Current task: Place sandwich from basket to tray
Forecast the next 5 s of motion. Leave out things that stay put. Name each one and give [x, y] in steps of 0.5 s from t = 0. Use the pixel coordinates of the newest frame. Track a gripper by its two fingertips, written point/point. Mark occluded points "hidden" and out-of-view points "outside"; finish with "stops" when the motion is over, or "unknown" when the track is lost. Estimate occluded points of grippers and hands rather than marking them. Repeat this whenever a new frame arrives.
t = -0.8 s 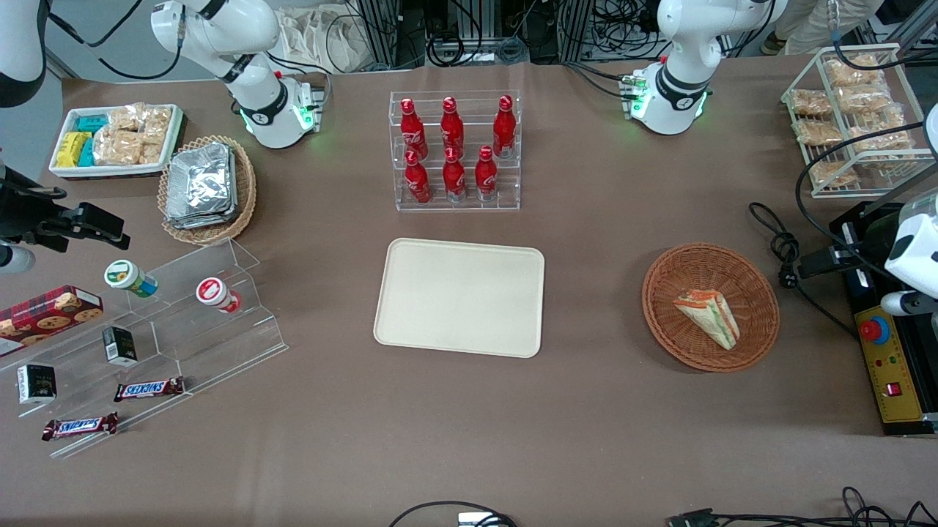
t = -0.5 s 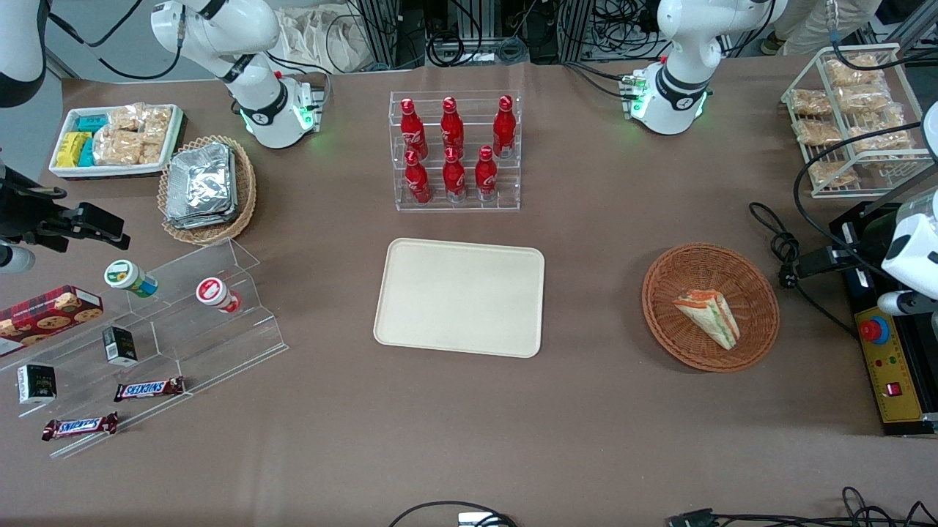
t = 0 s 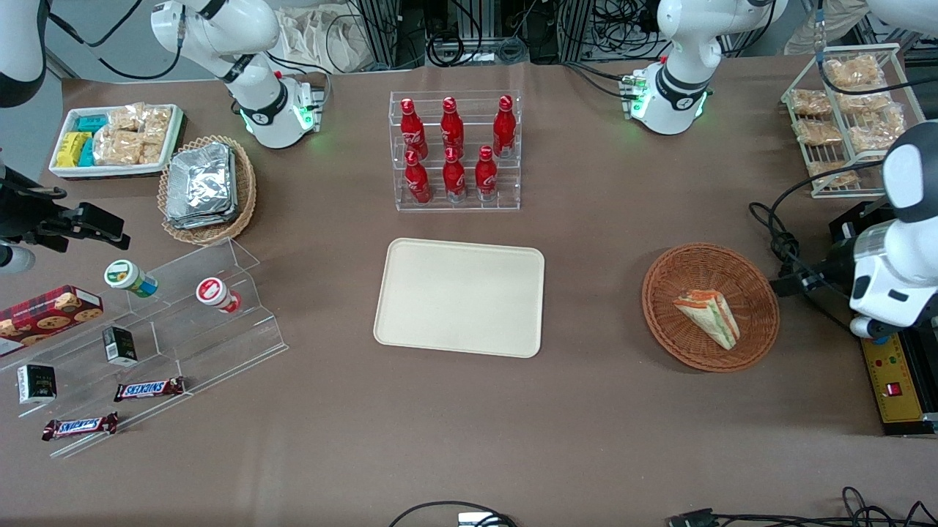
wrapped triangular sandwich: [709, 316] [709, 316] [709, 316] [709, 316] [709, 316] [715, 317] [693, 307] [619, 290] hidden hidden hidden
gripper: [774, 286]/[820, 267] [719, 306]/[746, 274] [708, 305]/[736, 275] [704, 319]/[729, 289] [708, 329]/[718, 316] [716, 328]/[721, 323] [719, 312]/[725, 308] [615, 295]/[622, 295] [534, 305]/[541, 306] [516, 317]/[522, 317] [506, 318]/[526, 318]

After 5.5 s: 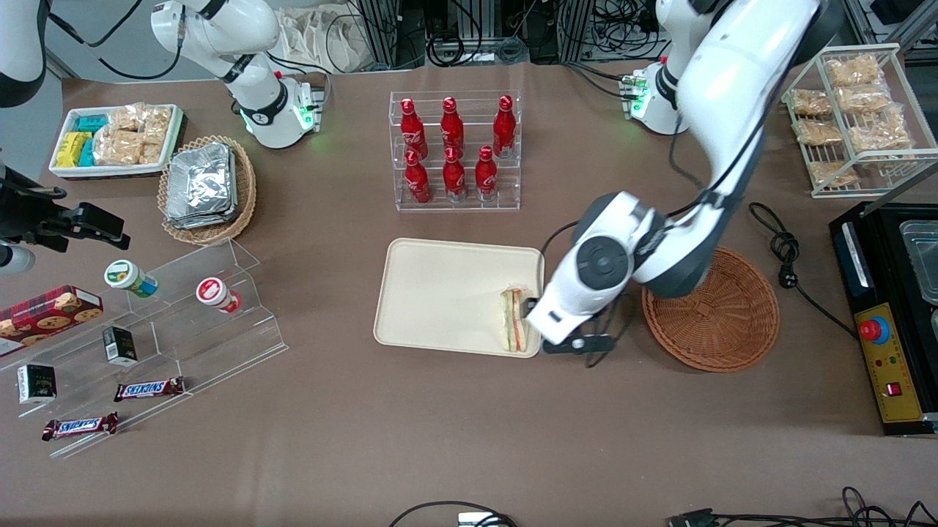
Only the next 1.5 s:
gripper: [534, 317]/[577, 314] [657, 282]/[705, 280] [796, 270]/[850, 260] [749, 262]/[797, 247]

